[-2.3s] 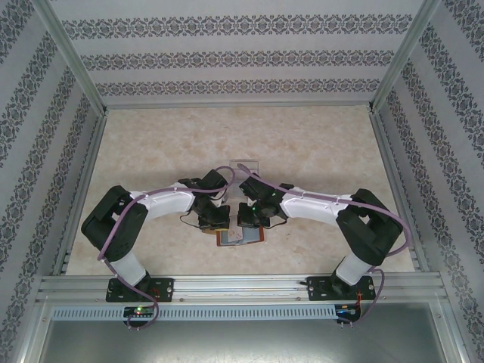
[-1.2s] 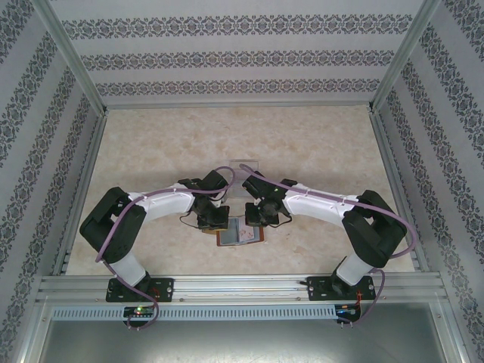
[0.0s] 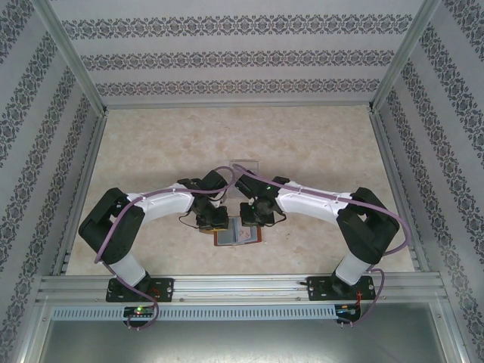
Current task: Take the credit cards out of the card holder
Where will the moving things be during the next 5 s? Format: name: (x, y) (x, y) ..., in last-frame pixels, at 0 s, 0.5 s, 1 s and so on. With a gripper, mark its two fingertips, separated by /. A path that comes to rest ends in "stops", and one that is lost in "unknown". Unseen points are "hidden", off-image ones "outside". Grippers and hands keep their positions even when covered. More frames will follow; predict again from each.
pale pink credit card: (244, 229) (242, 229) (242, 227) (246, 222) (249, 216) (250, 209) (250, 188) (247, 174) stops
robot's left gripper: (222, 227)/(226, 227) (222, 227)/(226, 227) (222, 227)/(226, 227) (218, 225)/(222, 225) (216, 224)/(221, 224) (209, 227)/(214, 226) (205, 229)/(210, 228) (204, 228)/(208, 227) stops
robot's right gripper: (246, 223)/(249, 223) (242, 225)/(245, 225) (243, 225)/(244, 225) (246, 221)/(247, 221) (249, 215)/(249, 215) (251, 209)/(251, 209) (249, 188)/(249, 187) (246, 173)/(246, 172) stops

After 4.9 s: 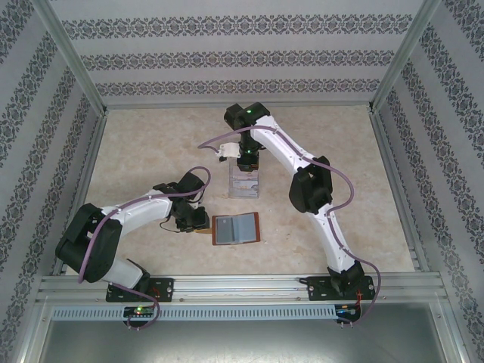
robot's right gripper: (247, 169)/(247, 168) (247, 174)/(247, 174) (247, 173)/(247, 171) (248, 167)/(249, 164) (247, 178)/(249, 176) (235, 190)/(236, 189) (234, 199)/(234, 199) (231, 209)/(232, 209) (223, 220)/(226, 220) (220, 226)/(225, 226) (225, 226)/(233, 226)

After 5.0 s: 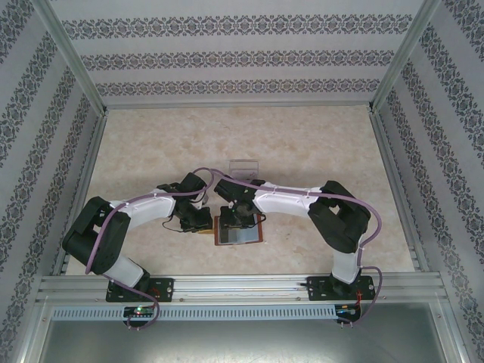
robot's left gripper: (208, 227)/(210, 227) (208, 228)/(211, 228) (208, 228)/(211, 228) (208, 228)/(210, 228) (208, 228)/(210, 228) (208, 228)/(210, 228) (221, 224)/(221, 224) stops
robot's right gripper: (225, 226)/(233, 226) (237, 226)/(247, 224) (248, 224)/(249, 224) (250, 226)/(250, 226) (252, 223)/(253, 223) (259, 229)/(264, 228) (258, 225)/(263, 224) (239, 221)/(241, 221) (233, 225)/(235, 225) stops

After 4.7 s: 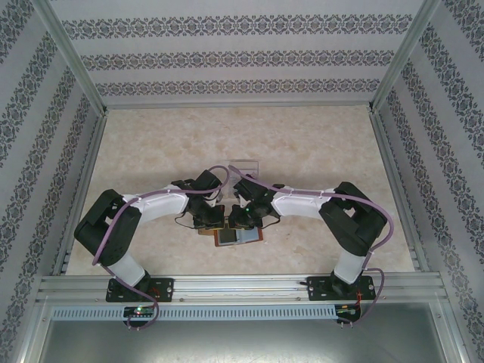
black credit card: (228, 231) (235, 230) (234, 230) (234, 230) (234, 230) (235, 230) (242, 229) stops
robot's right gripper: (231, 226)/(234, 226) (234, 225)/(239, 226) (232, 221)/(238, 222) (235, 224)/(241, 224) (235, 225)/(238, 225) (240, 223)/(240, 223) (247, 222)/(248, 222) (249, 221)/(250, 221) (246, 224)/(250, 224) (243, 225)/(246, 225) (243, 225)/(245, 225)

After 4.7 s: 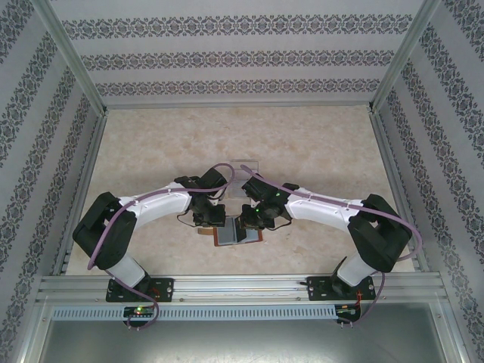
black credit card: (240, 229) (240, 229) (241, 227) (246, 218) (251, 209) (252, 194) (251, 175) (245, 163) stops
robot's left gripper: (219, 224)/(222, 224) (218, 224)/(221, 224) (218, 224)/(221, 224) (216, 221)/(219, 221) (208, 221)/(211, 221) (203, 220)/(207, 220) stops
robot's right gripper: (243, 225)/(246, 225) (243, 225)/(245, 226) (242, 225)/(244, 225) (244, 222)/(245, 222) (253, 207)/(253, 207) (255, 187)/(256, 187) (254, 170)/(254, 170) (247, 157)/(247, 157) (246, 160)/(246, 160) (246, 166)/(246, 166) (247, 157)/(247, 157)

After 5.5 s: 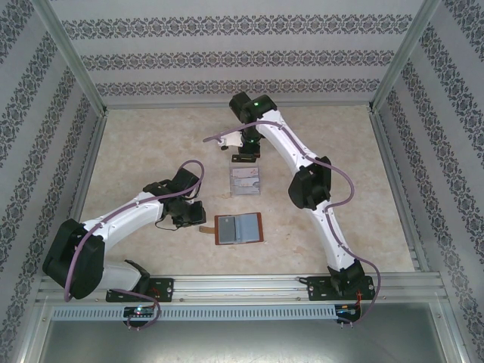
black credit card: (244, 159) (243, 163) (243, 167) (243, 171) stops
robot's left gripper: (199, 219)/(203, 219) (199, 219)/(202, 218) (198, 219)/(202, 219) (198, 219)/(202, 218) (199, 216)/(203, 216) (203, 214)/(206, 214) (209, 214)/(212, 213) (210, 224)/(213, 223) (205, 230)/(207, 230) (206, 230)/(208, 230) (209, 221)/(211, 221)
robot's right gripper: (246, 154)/(246, 154) (246, 165)/(246, 164) (245, 170)/(245, 169) (242, 161)/(242, 157) (240, 154)/(240, 150) (230, 154)/(232, 150) (235, 169)/(238, 166) (241, 185)/(244, 184) (239, 188)/(241, 188) (234, 200)/(235, 199) (233, 207)/(234, 207)

